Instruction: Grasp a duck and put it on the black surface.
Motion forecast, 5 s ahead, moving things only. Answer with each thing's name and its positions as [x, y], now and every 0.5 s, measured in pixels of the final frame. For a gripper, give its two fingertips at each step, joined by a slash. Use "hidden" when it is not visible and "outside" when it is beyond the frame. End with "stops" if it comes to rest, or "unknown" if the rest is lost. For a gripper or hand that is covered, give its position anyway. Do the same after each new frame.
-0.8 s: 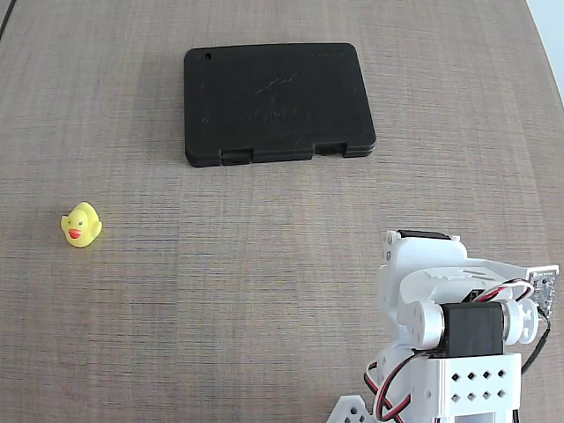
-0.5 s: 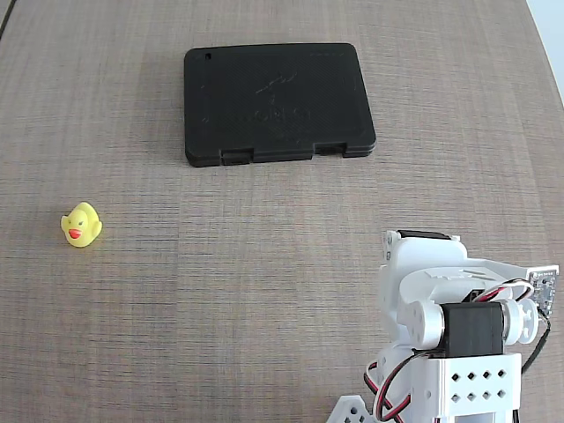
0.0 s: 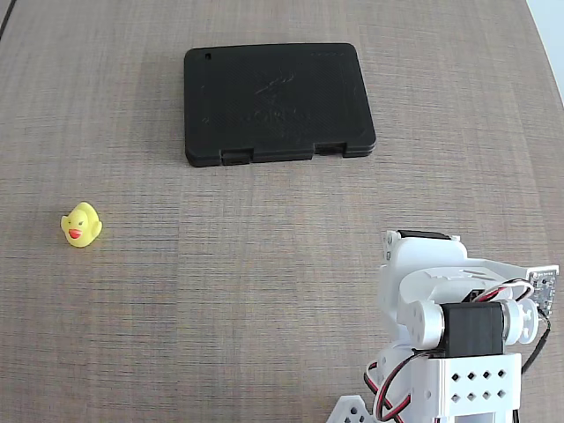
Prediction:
yellow rubber duck: [81, 225] [81, 225] [81, 225] [81, 225] [81, 225] hidden hidden hidden hidden [86, 229] [101, 161]
gripper: [393, 264]/[393, 261] [402, 222]/[403, 219] [315, 162]/[314, 157] [181, 227]/[178, 223] [108, 235]/[103, 231] [85, 229]/[49, 195] [86, 263]/[49, 233] [89, 251]/[52, 222] [98, 240]/[71, 221] [95, 236]/[85, 228] [85, 221]/[76, 214]

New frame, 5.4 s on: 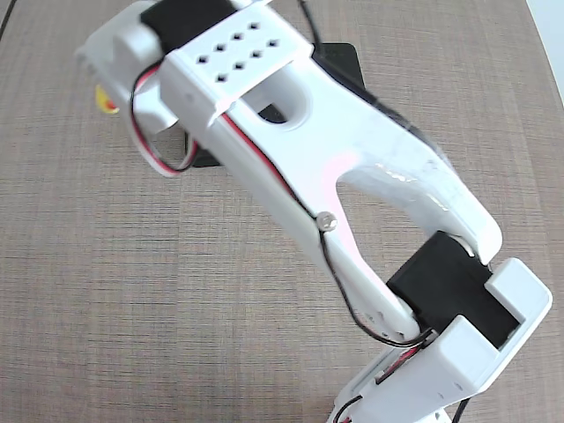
yellow rubber duck: [115, 93] [210, 51] [267, 46] [267, 83] [266, 90] [264, 85] stops
gripper: [121, 102]/[113, 92] [267, 12]/[264, 1] [275, 57]/[272, 46] [275, 82]/[272, 72] [274, 99]/[271, 89] [274, 101]/[266, 72] [304, 44]/[299, 9] [419, 72]/[422, 30] [414, 177]/[418, 134] [420, 226]/[425, 186] [414, 248]/[418, 208]

